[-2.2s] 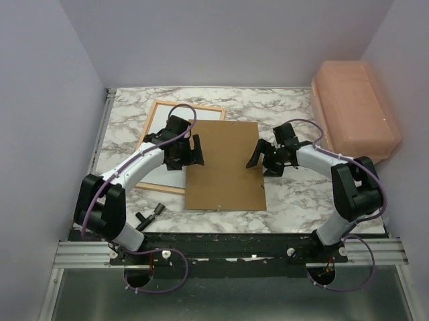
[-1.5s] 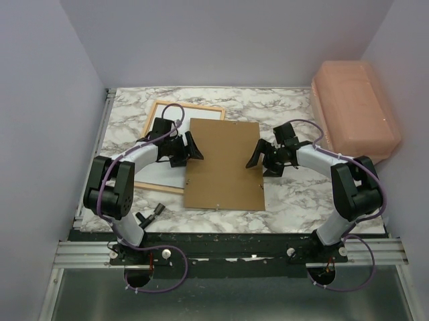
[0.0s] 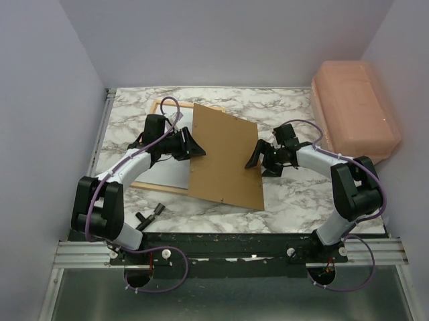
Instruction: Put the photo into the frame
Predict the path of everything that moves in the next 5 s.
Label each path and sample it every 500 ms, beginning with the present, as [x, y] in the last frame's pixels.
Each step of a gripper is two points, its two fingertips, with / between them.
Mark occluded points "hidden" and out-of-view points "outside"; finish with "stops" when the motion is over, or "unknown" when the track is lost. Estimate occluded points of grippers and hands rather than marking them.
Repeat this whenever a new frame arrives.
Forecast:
brown backing board: [227, 156] [229, 153] [207, 129] [178, 108] [167, 101] [169, 103] [172, 108] [175, 113] [186, 125] [192, 134] [199, 140]
wooden frame with white photo: [179, 145] [179, 145] [179, 145] [179, 145] [179, 145] [180, 146] [192, 149] [217, 154] [227, 161] [231, 166] [231, 166]
robot's left gripper: [200, 155]/[205, 152] [205, 152]/[205, 152] [184, 133]/[184, 132] [149, 118]/[150, 117] [138, 115]/[138, 114] [138, 116]/[138, 115] [140, 119]/[140, 119] [144, 123]/[144, 123] [159, 128]/[159, 128] [166, 133]/[166, 133] [172, 139]/[172, 139]
robot's right gripper: [246, 167]/[261, 175] [246, 168]/[261, 176] [246, 165]/[263, 173] [228, 160]/[244, 167] [207, 155]/[221, 159] [215, 156]/[219, 157] [231, 158]/[235, 158] [256, 164]/[259, 164] [267, 168]/[270, 168] [269, 171]/[275, 171] [262, 171]/[273, 171]

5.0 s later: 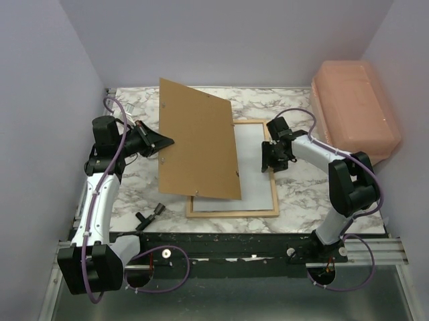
brown backing board: [199, 140] [206, 148] [211, 148] [216, 149] [219, 150] stops
robot's left gripper: [172, 139]/[173, 139] [180, 146]/[180, 146] [185, 147]/[185, 147] [191, 146]/[191, 145] [195, 149]/[195, 149] [194, 154]/[194, 154] [193, 153]/[194, 153] [193, 152]/[193, 152] [194, 154]/[194, 154] [193, 154]/[193, 153] [193, 149]/[193, 149]
robot's right gripper: [262, 171]/[273, 171] [266, 179]/[272, 180] [259, 170]/[276, 174] [265, 159]/[281, 169] [265, 136]/[280, 145] [266, 131]/[282, 139] [257, 146]/[274, 153] [255, 149]/[273, 155] [260, 149]/[278, 155] [270, 149]/[287, 158] [270, 153]/[284, 165]

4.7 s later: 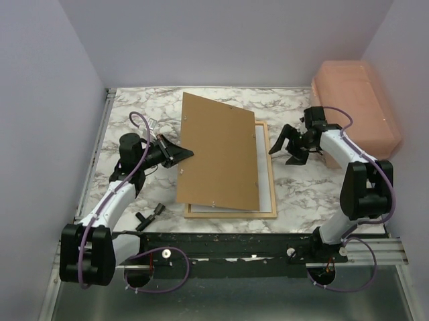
brown backing board: [219, 151] [221, 150] [221, 153] [221, 153] [221, 153] [221, 153] [221, 154] [221, 154] [224, 156] [227, 158] [229, 159]
robot's left gripper: [192, 151]/[192, 151] [193, 150]/[194, 150] [194, 152]/[195, 151] [195, 151]/[195, 151] [195, 152]/[195, 151] [195, 152]/[195, 152] [195, 152]/[195, 152] [195, 154]/[195, 154] [197, 157]/[197, 156] [202, 158]/[202, 158] [205, 160]/[205, 160]
robot's right gripper: [271, 152]/[286, 163] [269, 153]/[283, 165] [268, 157]/[280, 167] [225, 176]/[233, 177] [201, 206]/[202, 205] [212, 205]/[212, 204] [228, 200]/[229, 200] [245, 188]/[245, 188] [264, 171]/[267, 172] [271, 180]/[277, 183] [269, 182]/[274, 185]

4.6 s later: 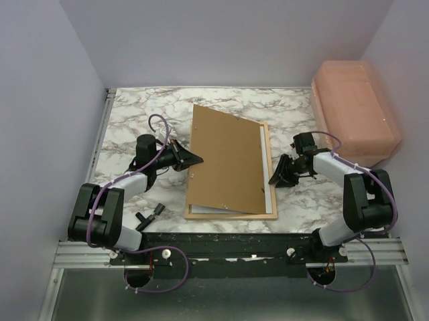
brown backing board: [227, 158] [229, 160] [231, 161] [230, 163] [230, 165] [229, 168] [229, 168] [231, 167] stops
robot's left gripper: [202, 158]/[203, 158] [205, 161]/[205, 160] [207, 162]/[207, 162] [206, 168]/[211, 163] [196, 173]/[211, 168] [184, 174]/[204, 172] [178, 182]/[197, 177] [188, 182]/[203, 175] [186, 185]/[203, 181] [183, 188]/[200, 188] [191, 189]/[197, 189]
robot's right gripper: [270, 182]/[276, 185] [268, 182]/[274, 185] [267, 182]/[273, 185] [267, 182]/[272, 186] [266, 182]/[271, 186] [264, 180]/[273, 186] [262, 178]/[275, 186] stops

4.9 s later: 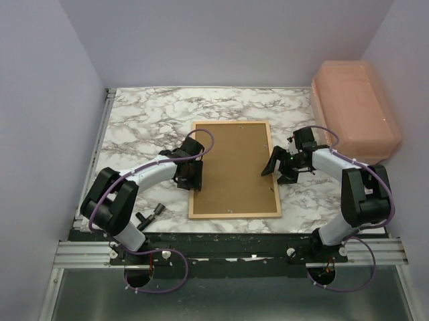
brown backing board: [233, 167] [233, 167] [233, 167] [232, 167] [227, 167] [227, 167] [227, 167] [227, 167] [225, 165] [229, 174] [232, 180]
wooden frame with white photo: [233, 167] [233, 167] [233, 167] [232, 167] [227, 167] [227, 167] [227, 167] [227, 167] [225, 165] [229, 174] [232, 180]
robot's left gripper: [190, 188]/[199, 188] [192, 189]/[193, 189] [189, 186]/[204, 185] [183, 185]/[197, 180] [180, 187]/[194, 181] [180, 187]/[194, 182] [180, 186]/[194, 181] [180, 175]/[194, 169] [184, 173]/[196, 168] [190, 189]/[202, 185] [188, 187]/[201, 182]
robot's right gripper: [262, 174]/[277, 182] [263, 174]/[277, 182] [265, 176]/[280, 184] [256, 183]/[272, 187] [257, 191]/[271, 191] [268, 190]/[270, 190] [264, 189]/[272, 189] [249, 177]/[269, 179] [247, 170]/[266, 173] [255, 184]/[275, 187] [253, 172]/[273, 176]

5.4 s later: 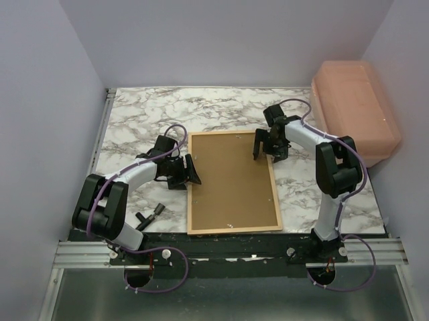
robot's left gripper: [187, 187]/[200, 182] [187, 187]/[200, 182] [187, 188]/[200, 183] [187, 186]/[200, 181] [182, 167]/[197, 162] [185, 162]/[199, 160] [187, 160]/[195, 159] [189, 159]/[190, 158] [184, 162]/[200, 160] [189, 184]/[202, 182] [195, 197]/[208, 195]
robot's right gripper: [255, 158]/[274, 161] [258, 154]/[270, 155] [266, 155]/[269, 155] [266, 154]/[270, 155] [257, 153]/[273, 158] [255, 158]/[271, 163] [255, 157]/[270, 163] [255, 160]/[271, 166] [257, 168]/[275, 174] [256, 176]/[273, 183] [247, 149]/[264, 154]

